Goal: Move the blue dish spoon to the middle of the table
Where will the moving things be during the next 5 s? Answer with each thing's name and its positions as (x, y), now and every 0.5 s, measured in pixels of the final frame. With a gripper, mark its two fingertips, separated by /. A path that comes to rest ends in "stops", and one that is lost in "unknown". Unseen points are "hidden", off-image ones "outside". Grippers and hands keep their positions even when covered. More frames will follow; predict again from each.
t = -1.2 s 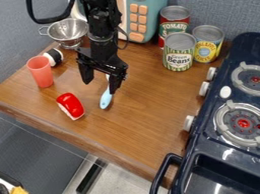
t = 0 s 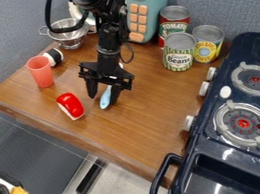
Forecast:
white slotted spatula with blue handle: (111, 83) (108, 73) (105, 62) (94, 59) (79, 60) (68, 62) (62, 62) (57, 68) (53, 69) (51, 70) (56, 79)
black robot gripper: (92, 98)/(113, 103) (90, 89)/(107, 93) (88, 79)/(102, 83) (78, 76)/(90, 79) (61, 77)/(73, 79) (50, 77)/(62, 79) (45, 75)/(56, 78) (39, 82)/(53, 85) (40, 83)/(56, 84) (44, 82)/(61, 82) (50, 91)/(66, 90)

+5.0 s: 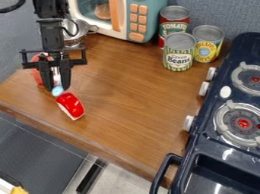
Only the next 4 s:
white slotted spatula with blue handle: (56, 79) (58, 84) (60, 86) (73, 72) (93, 60) (104, 62) (98, 69) (97, 73) (97, 78)
pink plastic cup: (44, 70) (52, 73) (56, 75) (59, 71) (62, 68) stops
black robot gripper: (50, 91)/(66, 90) (52, 97)/(68, 95) (53, 98)/(69, 96) (62, 86)/(76, 86) (76, 74)/(88, 77) (85, 77)/(95, 80) (80, 84)/(88, 88) (77, 82)/(90, 87) (75, 74)/(95, 83)

